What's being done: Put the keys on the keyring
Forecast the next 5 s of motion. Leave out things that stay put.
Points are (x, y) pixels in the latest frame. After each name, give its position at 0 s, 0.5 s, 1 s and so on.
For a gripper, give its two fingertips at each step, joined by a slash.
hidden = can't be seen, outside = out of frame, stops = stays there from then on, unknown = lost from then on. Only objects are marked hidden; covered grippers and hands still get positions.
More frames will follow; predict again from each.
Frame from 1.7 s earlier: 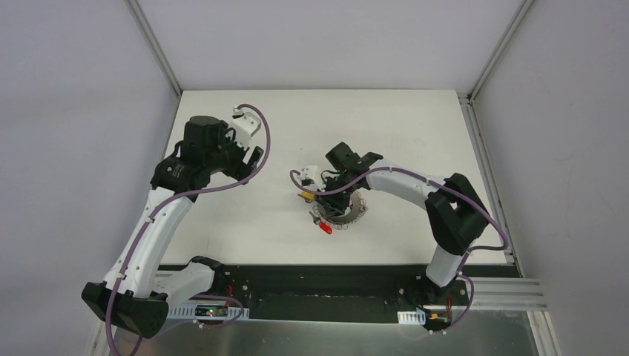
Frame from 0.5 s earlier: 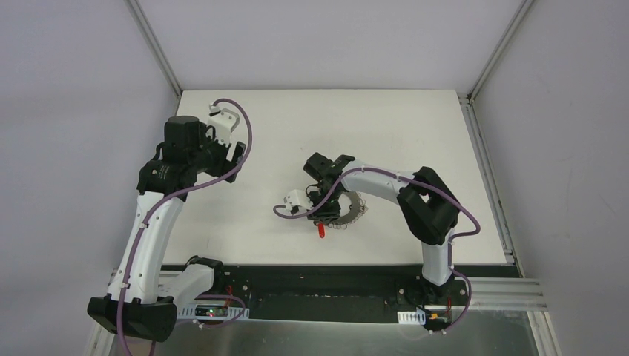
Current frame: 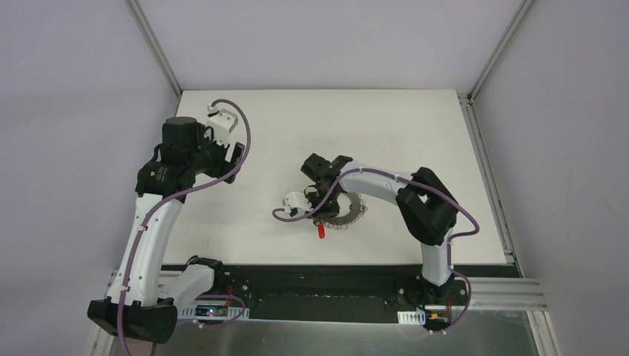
large metal keyring with small rings: (340, 208) (340, 208) (339, 208) (338, 204) (334, 202) (328, 198) (324, 193) (320, 194) (327, 196) stops
key with red tag: (321, 228) (320, 227) (319, 226) (317, 216) (317, 201) (318, 186) (322, 177) (319, 176) (319, 178) (323, 181) (323, 184)
key with green tag: hidden hidden hidden hidden hidden (337, 191) (345, 188) hidden hidden hidden (316, 205)
key with black tag: hidden hidden hidden hidden (352, 218) (335, 221) (318, 219) (310, 226) (329, 224) (336, 223) (338, 224)
robot's left gripper: (215, 154)/(239, 166) (215, 154)/(239, 166) (217, 156)/(241, 167) (222, 157)/(243, 167) (242, 157)/(258, 166) (276, 156)/(285, 170) (303, 156)/(307, 169) (317, 159)/(317, 176) (324, 169)/(322, 179) (321, 178)/(321, 178) (320, 180)/(320, 180)
robot's right gripper: (324, 221)/(323, 218) (325, 220)/(325, 220) (324, 221)/(324, 221) (323, 211)/(323, 211) (326, 199)/(326, 199) (328, 181)/(328, 181) (327, 172)/(327, 172) (327, 176)/(327, 176) stops

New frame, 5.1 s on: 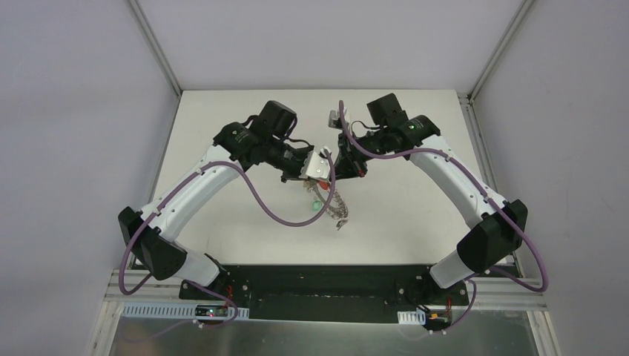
key with green tag: (316, 205) (335, 199) hidden (320, 200) hidden (334, 198) (320, 203) hidden (316, 205) hidden hidden
key with black tag: (341, 224) (328, 228) (323, 227) (328, 227) (336, 225) (325, 224) (339, 218) (325, 225) (331, 229) (324, 227) (322, 222)
robot's left gripper: (319, 180)/(319, 180) (312, 179)/(308, 188) (322, 168)/(321, 177) (327, 173)/(327, 179) (329, 176)/(329, 176) (327, 174)/(327, 174) (321, 174)/(321, 174) (325, 180)/(325, 180) (325, 180)/(325, 180) (317, 167)/(320, 171) (319, 162)/(320, 164)
robot's right gripper: (330, 178)/(330, 178) (330, 178)/(330, 178) (330, 180)/(330, 180) (331, 178)/(331, 178) (331, 178)/(331, 178) (332, 176)/(332, 172) (334, 168)/(334, 162) (326, 178)/(326, 174) (324, 180)/(324, 180) (322, 174)/(322, 174) (320, 164)/(320, 164)

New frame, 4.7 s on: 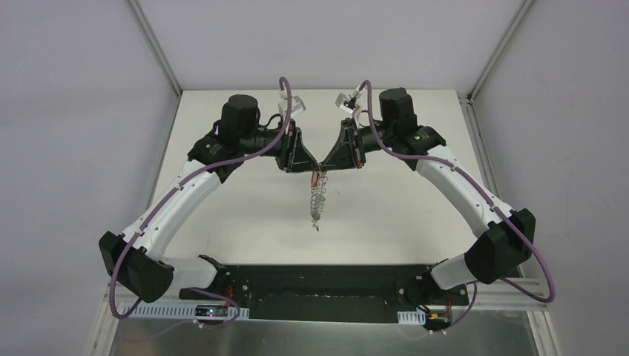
key with green tag: hidden hidden (320, 194) (319, 196) (316, 201) (313, 205) (310, 208) (310, 207) (317, 198) hidden hidden
key with black tag: (316, 226) (327, 219) (338, 212) (341, 212) (337, 218) (333, 224) (329, 230) (326, 233) (322, 225) (307, 219) (309, 222)
robot's left gripper: (318, 162)/(321, 166) (320, 163)/(321, 164) (321, 164)/(321, 164) (315, 166)/(315, 166) (316, 177)/(316, 177) (317, 179)/(317, 179) (317, 179)/(317, 179) (316, 177)/(317, 178) (311, 167)/(313, 173) stops

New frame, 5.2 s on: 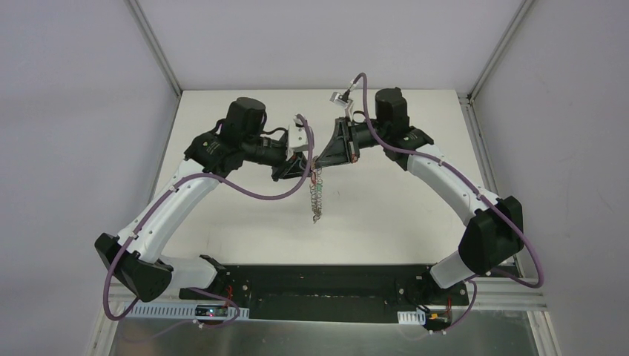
key with yellow tag: hidden hidden (316, 175) hidden hidden hidden hidden hidden (302, 184) hidden hidden
key with black tag: (316, 218) (318, 223) (321, 228) (325, 224) (318, 225) (317, 223) (320, 224) (321, 226) (321, 229) (319, 231) (316, 232)
robot's right gripper: (315, 165)/(315, 165) (316, 164)/(316, 164) (320, 171)/(320, 171) (320, 172)/(320, 172) (320, 172)/(320, 172) (321, 172)/(321, 172) (322, 172)/(322, 172) (322, 173)/(322, 173) (323, 175)/(323, 172) (317, 182)/(317, 177) (317, 180)/(317, 180)

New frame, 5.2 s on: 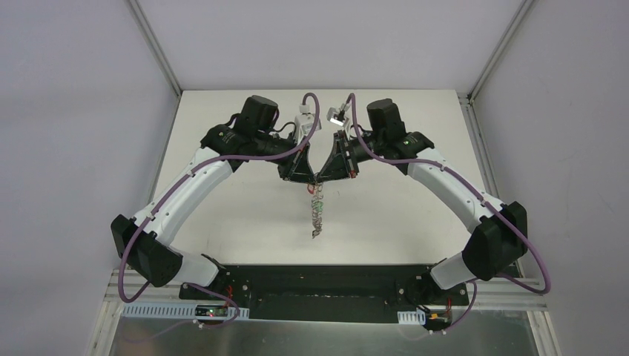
key with green tag: (320, 206) (320, 199) hidden hidden (322, 196) (325, 195) hidden (324, 199) (326, 197) (328, 194) hidden
key with black tag: (316, 233) (317, 227) (316, 225) (315, 224) (331, 224) (326, 228) (327, 224) (319, 220) (315, 221) (320, 225) (318, 226)

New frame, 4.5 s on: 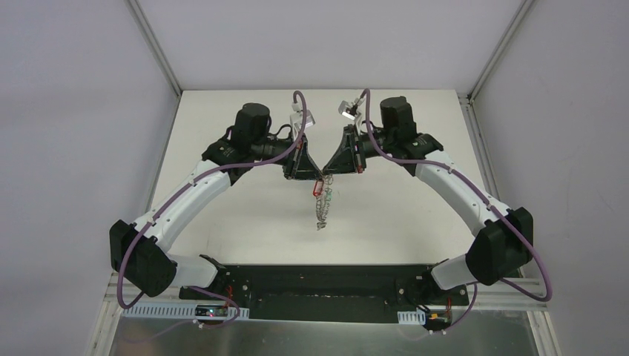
key with green tag: (328, 194) hidden hidden (320, 208) hidden hidden hidden (321, 200) (324, 199) (326, 198) (314, 198)

